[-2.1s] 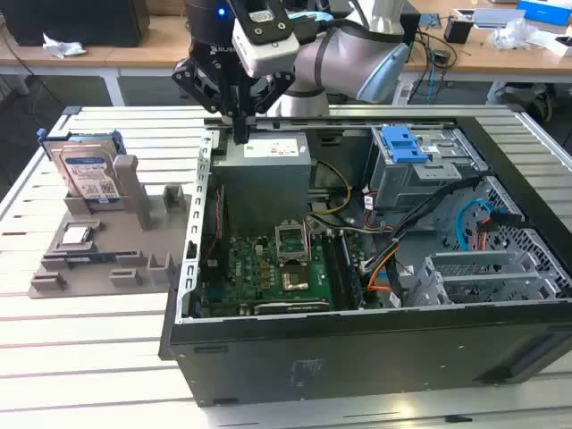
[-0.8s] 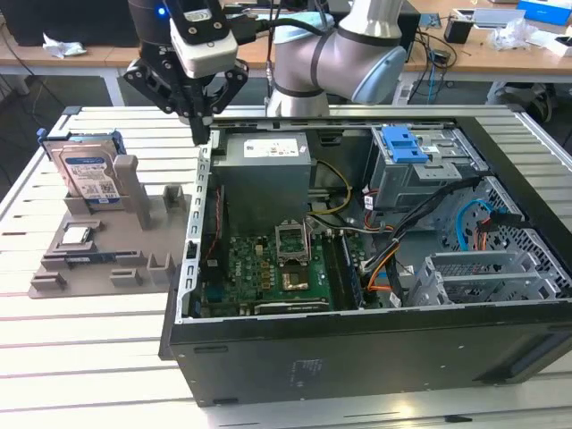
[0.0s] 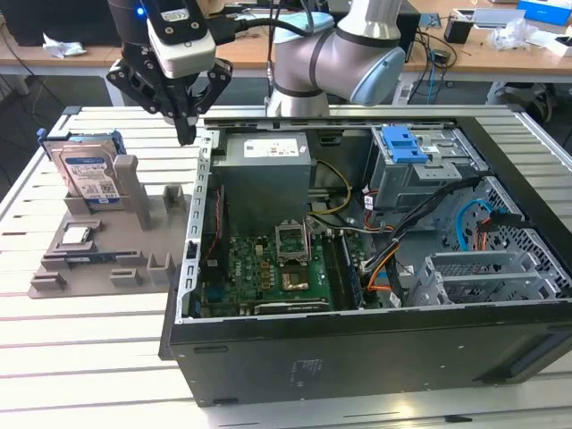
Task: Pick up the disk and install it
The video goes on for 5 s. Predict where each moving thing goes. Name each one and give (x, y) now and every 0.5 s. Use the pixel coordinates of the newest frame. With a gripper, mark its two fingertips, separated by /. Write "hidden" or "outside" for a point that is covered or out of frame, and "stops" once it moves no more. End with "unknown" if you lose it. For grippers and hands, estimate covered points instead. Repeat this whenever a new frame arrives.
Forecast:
black two-finger gripper: (183, 145)/(190, 144) (177, 145)/(184, 144) (170, 146)/(177, 145) (161, 146)/(168, 145) (150, 146)/(157, 145) (138, 145)/(145, 145) (125, 145)/(132, 144) (105, 144)/(112, 143) (88, 143)/(95, 142) (76, 139)/(83, 138) (64, 136)/(70, 135)

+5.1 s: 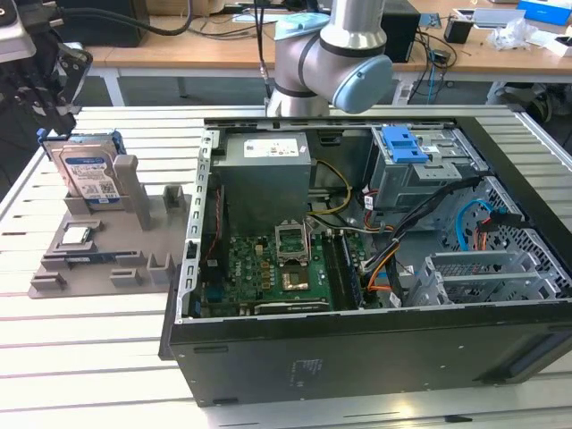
black two-finger gripper: (62, 135)/(68, 134) (50, 131)/(56, 130) (39, 128)/(45, 128) (35, 127)/(40, 127) stops

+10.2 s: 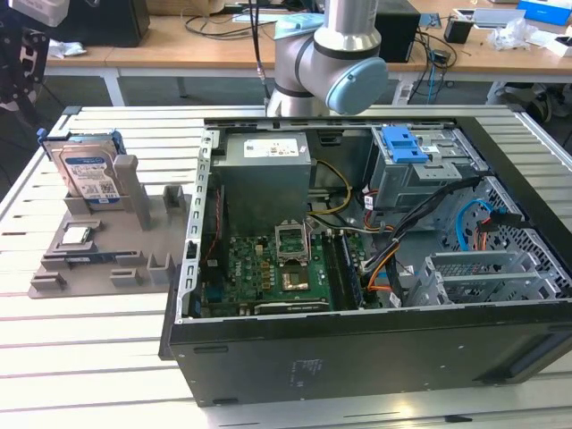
black two-finger gripper: (32, 128)/(38, 125) (32, 128)/(37, 125) (32, 128)/(37, 124) (32, 128)/(36, 124) (31, 128)/(35, 124) (30, 128)/(35, 123) (29, 128)/(35, 122) (28, 128)/(34, 122) (26, 129)/(35, 120) (23, 132)/(36, 117) (21, 134)/(38, 114)

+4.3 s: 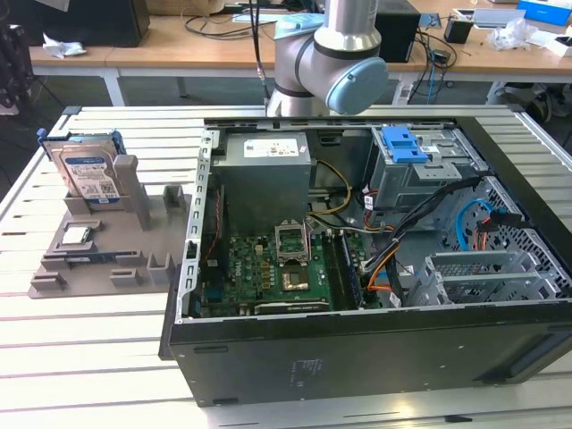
black two-finger gripper: (24, 131)/(36, 118) (22, 133)/(37, 115) (22, 133)/(39, 114) (25, 131)/(41, 113) (28, 129)/(43, 111) (30, 129)/(45, 111) (31, 129)/(46, 111) stops

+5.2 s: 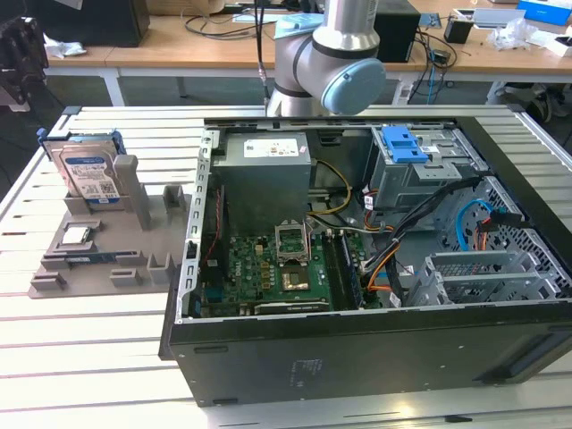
black two-finger gripper: (35, 127)/(50, 110) (36, 127)/(51, 109) (37, 127)/(52, 109) (38, 126)/(53, 109) (39, 126)/(54, 109) (41, 126)/(55, 109) (41, 126)/(55, 109) (42, 126)/(56, 109) (43, 126)/(57, 109) (44, 126)/(58, 109) (47, 128)/(60, 111)

